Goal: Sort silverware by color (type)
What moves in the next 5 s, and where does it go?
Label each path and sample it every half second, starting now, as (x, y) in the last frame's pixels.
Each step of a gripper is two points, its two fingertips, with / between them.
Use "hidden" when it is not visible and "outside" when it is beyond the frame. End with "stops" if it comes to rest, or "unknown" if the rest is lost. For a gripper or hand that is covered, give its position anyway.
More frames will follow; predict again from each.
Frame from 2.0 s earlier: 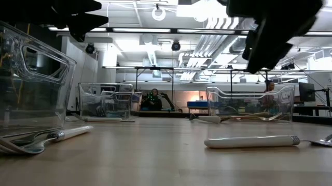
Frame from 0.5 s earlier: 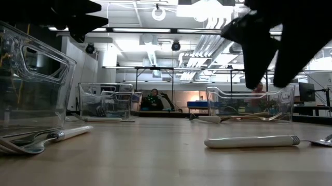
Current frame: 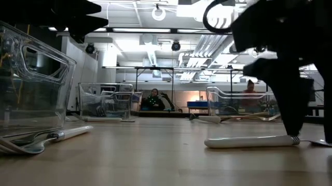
white-handled fork: (274, 142) (269, 139) (268, 141) (266, 143) (266, 145) (266, 145) (266, 145) (267, 144) (270, 144) (271, 142) (262, 138)
robot's left gripper: (108, 21)/(101, 9) (108, 21)/(101, 9) (108, 13)/outside (108, 14)/outside (108, 16)/(102, 2) (108, 17)/(102, 2) stops
robot's right gripper: outside/(294, 138) (306, 154)/(304, 153) (275, 136)/(275, 136) (244, 100)/(244, 100) (213, 57)/(213, 58) (212, 96)/(210, 95) (219, 128)/(228, 126) (252, 176)/(257, 164) (280, 175)/(279, 172) (275, 170)/(275, 169) (241, 149)/(241, 149)

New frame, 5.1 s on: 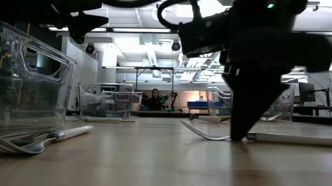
white-handled fork: (258, 136) (220, 126) (198, 101) (188, 65) (174, 36) (155, 15) (153, 11) (152, 12) (141, 17) (111, 10) (108, 10)
robot's left gripper: (108, 19)/(102, 5) (108, 20)/(102, 6) (108, 20)/(102, 6) (107, 25)/(101, 11) (114, 22)/(110, 8) (136, 22)/(131, 7) (163, 28)/(161, 13) (165, 24)/(164, 23) (152, 33)/(152, 32) (120, 17)/(120, 16) (119, 17)/(118, 16)
robot's right gripper: (234, 146)/(234, 146) (203, 132)/(203, 132) (170, 118)/(170, 118) (182, 84)/(183, 84) (168, 10)/(168, 10) outside outside outside (157, 3)/(161, 10) (156, 4)/(164, 16) (156, 6)/(164, 18)

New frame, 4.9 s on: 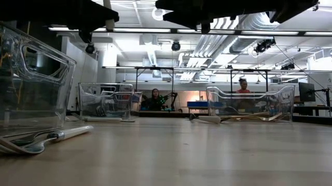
robot's left gripper: (119, 17)/(118, 16) (115, 3)/(114, 2) (37, 0)/outside outside outside outside outside (78, 28)/(66, 25) (107, 81)/(108, 80) (115, 98)/(121, 98) (106, 97)/(107, 97)
robot's right gripper: (156, 4)/(164, 16) (156, 7)/(164, 19) (157, 18)/(164, 28) (157, 20)/(164, 31) (157, 21)/(164, 31) (157, 21)/(164, 31) (156, 25)/(163, 36) (156, 24)/(163, 35) (157, 29)/(164, 39) stops

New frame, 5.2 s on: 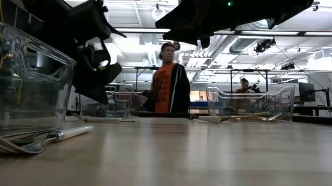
white-handled fork: (93, 119) (93, 119) (95, 120) (97, 120) (98, 120) (98, 120) (98, 120) (97, 121) (97, 120) (112, 57) (111, 26)
robot's left gripper: (108, 102)/(108, 102) (110, 109)/(110, 109) (107, 117)/(107, 117) (112, 116)/(112, 116) (127, 98)/(127, 98) (110, 96)/(107, 97) (105, 121)/(95, 123) (100, 127)/(93, 129) (103, 121)/(101, 122) (121, 51)/(121, 51) (116, 19)/(116, 17)
robot's right gripper: (156, 25)/(163, 36) (156, 25)/(163, 36) (156, 25)/(163, 36) (156, 25)/(163, 36) (156, 25)/(163, 36) (156, 24)/(163, 36) (156, 26)/(163, 38) (156, 27)/(163, 38) (156, 27)/(163, 38) (156, 27)/(163, 36) (154, 17)/(158, 30)

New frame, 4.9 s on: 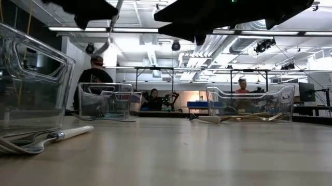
white-handled fork: (112, 25) (109, 28) (104, 24) (81, 11) hidden hidden hidden hidden hidden hidden hidden
robot's left gripper: (119, 15)/(119, 13) (112, 18)/(112, 16) (112, 18)/(111, 16) outside outside outside outside (2, 53)/outside outside (115, 11)/(110, 3) (118, 16)/(114, 8)
robot's right gripper: (154, 18)/(159, 31) (154, 18)/(158, 30) (154, 18)/(158, 31) (154, 21)/(159, 33) (154, 21)/(159, 33) (154, 21)/(159, 33) (154, 21)/(159, 33) (154, 19)/(159, 32) (155, 22)/(159, 35) (154, 25)/(159, 37) (178, 77)/(189, 81)

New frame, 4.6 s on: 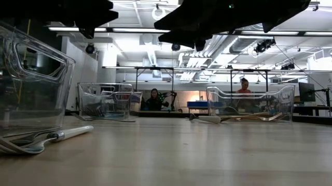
white-handled utensil: (205, 119) (205, 119) (205, 119) (205, 119) (203, 118) (187, 78) (169, 31) (159, 7) (158, 8) (154, 10) (144, 13)
robot's left gripper: (118, 14)/(113, 5) (118, 16)/(114, 8) (118, 16)/(114, 8) (118, 16)/(114, 8) (118, 17)/(114, 10) (118, 17)/(114, 10) (119, 9)/outside (128, 4)/outside outside outside (147, 1)/outside
robot's right gripper: (155, 27)/(159, 38) (189, 94)/(202, 97) (200, 112)/(213, 113) (203, 123)/(216, 123) (210, 124)/(212, 124) (186, 77)/(187, 78) (161, 5)/(162, 6) outside/(153, 1) (151, 3)/(151, 5) (151, 7)/(151, 8) (152, 7)/(155, 17)

